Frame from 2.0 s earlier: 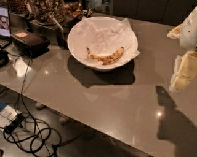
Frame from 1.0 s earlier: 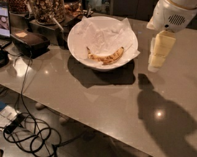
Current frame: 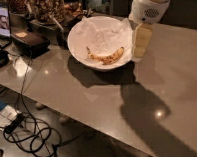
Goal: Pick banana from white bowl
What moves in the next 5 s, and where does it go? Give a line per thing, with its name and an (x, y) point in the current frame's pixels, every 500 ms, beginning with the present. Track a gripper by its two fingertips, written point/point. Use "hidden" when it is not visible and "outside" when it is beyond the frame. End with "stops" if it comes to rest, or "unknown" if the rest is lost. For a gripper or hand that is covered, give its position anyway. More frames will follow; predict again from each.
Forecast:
robot gripper: (136, 60)/(135, 53) (129, 57)/(128, 50) (125, 54)/(124, 48) (122, 53)/(121, 46) (120, 55)/(119, 48) (118, 58)/(117, 52) (116, 61)/(115, 54) (116, 63)/(115, 56) (116, 65)/(115, 58) (116, 64)/(115, 57) (117, 61)/(115, 55)

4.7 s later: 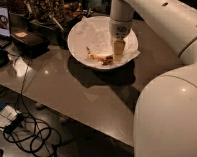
brown spotted banana: (106, 58) (106, 58) (106, 58) (106, 58) (106, 58) (106, 58) (106, 58) (107, 58) (108, 56) (108, 52) (107, 49)
robot gripper: (117, 63)/(115, 56) (116, 61)/(115, 54) (115, 61)/(113, 55) (113, 64)/(112, 56) (113, 65)/(111, 57) (112, 65)/(110, 58) (111, 65)/(110, 59) (111, 64)/(110, 60) (112, 62)/(111, 58) (113, 58)/(112, 54) (112, 55)/(111, 51)

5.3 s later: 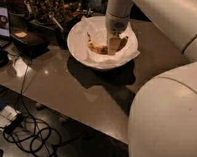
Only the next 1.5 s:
brown spotted banana: (107, 48) (102, 48) (97, 48) (94, 48)
robot gripper: (111, 55)/(111, 51) (107, 55)/(106, 51) (102, 55)/(102, 51) (99, 55)/(99, 51)

